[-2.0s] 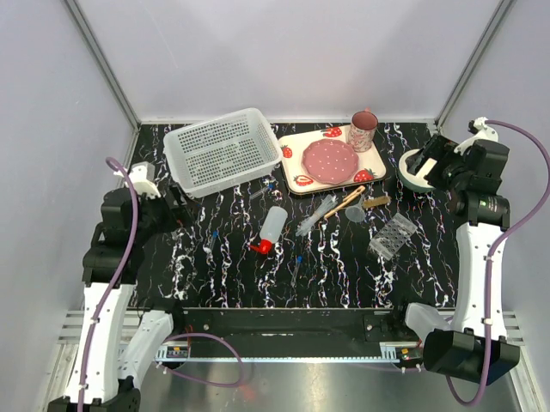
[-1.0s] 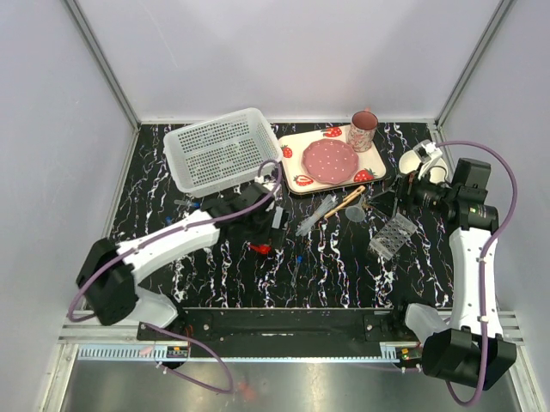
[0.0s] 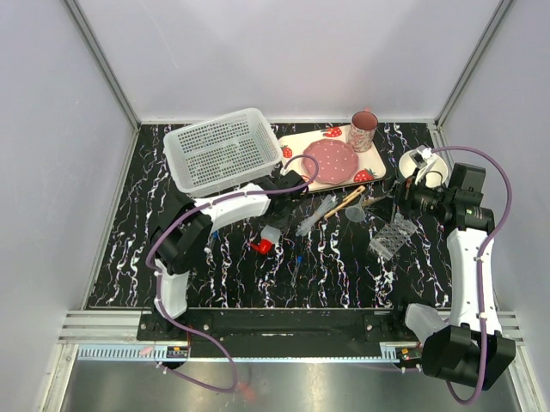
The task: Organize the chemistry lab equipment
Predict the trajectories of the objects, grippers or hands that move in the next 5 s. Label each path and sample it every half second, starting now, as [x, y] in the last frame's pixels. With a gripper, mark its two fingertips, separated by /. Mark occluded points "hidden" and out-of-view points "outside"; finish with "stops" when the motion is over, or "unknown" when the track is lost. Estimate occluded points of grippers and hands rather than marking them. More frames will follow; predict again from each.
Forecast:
wash bottle with red cap: [272, 228] [237, 178] [216, 160] [225, 159] [235, 161] stops
bundle of clear plastic pipettes: [316, 215] [316, 215] [316, 215] [316, 215] [316, 215] [316, 215] [316, 215] [312, 214] [298, 200] [286, 204] [288, 219]
left gripper: [266, 221]/[284, 227] [231, 171]/[249, 176] [214, 144]/[233, 146] [205, 167]/[212, 153] [213, 230]/[223, 212] [216, 247]/[229, 232] [217, 247]/[229, 233] [217, 248]/[230, 233] [224, 241]/[237, 227] [237, 224]/[247, 211] [264, 219]/[273, 206]
right gripper: [365, 205]/[386, 221] [365, 207]/[386, 223] [363, 208]/[385, 223] [350, 217]/[373, 228] [338, 228]/[362, 233] [320, 221]/[344, 228] [312, 213]/[328, 223] [310, 210]/[318, 218] [299, 196]/[302, 203] [284, 201]/[288, 207] [282, 216]/[285, 222]

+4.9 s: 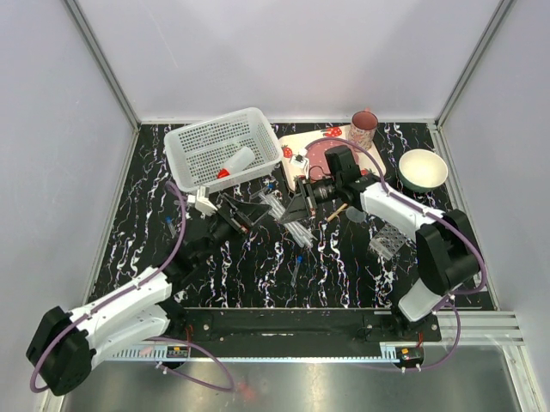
bundle of clear plastic pipettes: [288, 219] [287, 218] [270, 209] [246, 193] [228, 171] [221, 157] [217, 148] stops
left gripper: [263, 220]/[272, 206] [276, 211]/[280, 204] [258, 200]/[262, 194] [232, 182]/[236, 176] [205, 163]/[211, 154] [187, 154]/[194, 140] [178, 157]/[187, 141] [187, 182]/[197, 167] [195, 207]/[206, 193] [202, 224]/[213, 211] [205, 225]/[217, 212]
right gripper: [282, 216]/[285, 222] [280, 216]/[284, 222] [295, 210]/[306, 216] [315, 204]/[332, 211] [330, 209]/[350, 218] [336, 216]/[359, 225] [342, 219]/[365, 229] [348, 214]/[367, 225] [354, 209]/[370, 221] [359, 206]/[371, 216] [361, 208]/[368, 213]

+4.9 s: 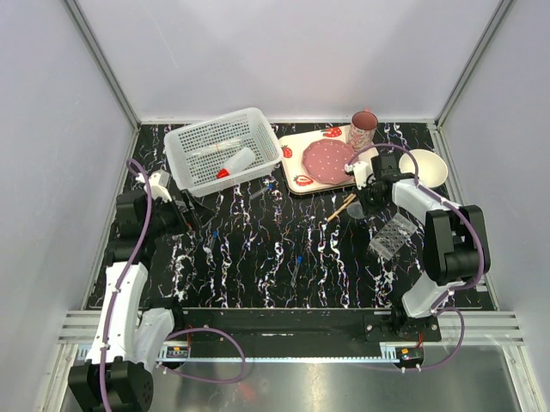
clear plastic funnel: [357, 209] [360, 205] [340, 226] [325, 244] [317, 256] [315, 257] [288, 231] [230, 175] [202, 133] [208, 135] [217, 147]
left gripper: [205, 225]/[216, 212] [210, 228]/[223, 215] [238, 252]/[251, 239] [268, 266]/[280, 251] [301, 268]/[304, 244] [310, 263]/[310, 249] [283, 239]/[281, 229] [232, 190]/[228, 184] [213, 152]/[217, 147] [211, 143]/[220, 135] [198, 166]/[205, 151]
right gripper: [361, 209]/[368, 214] [364, 206]/[370, 211] [348, 227]/[352, 232] [333, 245]/[336, 251] [325, 255]/[328, 260] [322, 253]/[329, 261] [336, 250]/[356, 255] [343, 243]/[368, 251] [344, 242]/[369, 250] [344, 242]/[369, 250] [350, 236]/[373, 246]

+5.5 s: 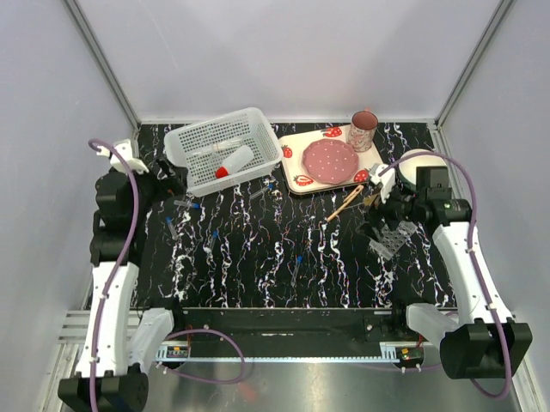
left gripper: [182, 194]/[188, 171] [186, 221]/[195, 198] [191, 228]/[201, 205] stops
right gripper: [357, 229]/[378, 241] [359, 211]/[379, 225] [357, 207]/[377, 219] [357, 206]/[377, 217] [357, 208]/[379, 218] [359, 210]/[383, 220] [359, 210]/[380, 220] [357, 210]/[376, 220] [352, 206]/[372, 216] [349, 204]/[367, 213] [351, 203]/[362, 210]

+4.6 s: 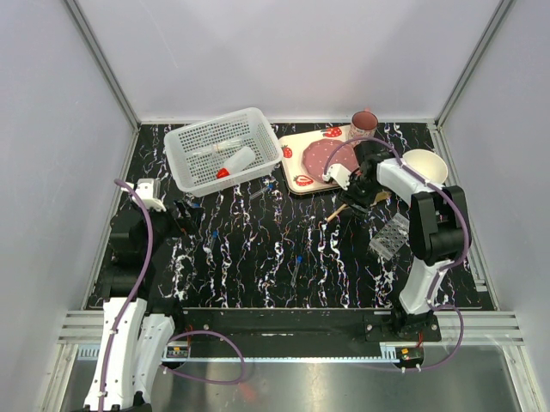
test tube brush with tan bristles: [366, 203] [366, 203] [372, 205] [365, 204] [338, 213] [328, 224] [325, 225] [313, 220] [255, 186] hidden hidden
left gripper: [193, 231]/[203, 209] [194, 231]/[204, 209] [195, 231]/[205, 209] [198, 230]/[209, 209] [238, 222]/[250, 208] [288, 214]/[298, 202] [311, 205]/[320, 196] [305, 197]/[310, 193] [246, 168]/[250, 165] [226, 154]/[234, 153] [221, 168]/[237, 162]
right gripper: [349, 203]/[365, 213] [352, 203]/[361, 209] [353, 200]/[357, 205] [348, 197]/[352, 202] [330, 203]/[333, 208] [320, 216]/[324, 220] [318, 218]/[322, 221] [319, 220]/[327, 223] [333, 232]/[357, 236] [339, 230]/[363, 238] [340, 229]/[364, 237]

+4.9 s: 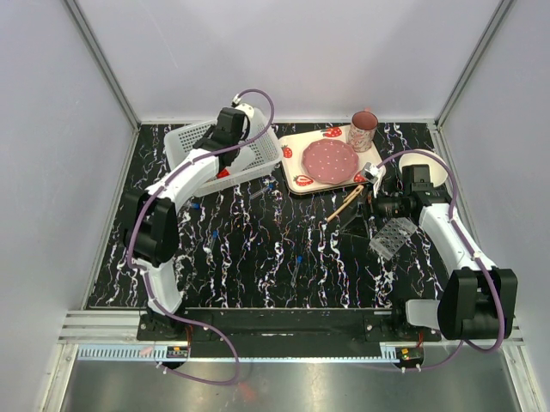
wooden test tube clamp: [345, 203] [345, 203] [345, 203] [346, 204] [350, 207] [350, 213] [338, 219] [318, 220] [318, 228] [318, 231] [309, 234]
left gripper: [223, 166]/[239, 160] [203, 185]/[218, 180] [197, 223]/[212, 215] [200, 236]/[211, 215] [199, 238]/[210, 218] [201, 239]/[212, 220] [224, 234]/[235, 215] [262, 221]/[274, 206] [298, 220]/[309, 205] [303, 223]/[308, 217] [299, 226]/[305, 220]
right gripper: [339, 230]/[363, 238] [343, 223]/[364, 231] [344, 209]/[362, 214] [338, 199]/[356, 209] [345, 204]/[355, 209] [347, 212]/[354, 213] [337, 218]/[343, 220] [320, 220]/[323, 225] [319, 229]/[323, 233] [319, 232]/[324, 236] [324, 235]/[339, 238]

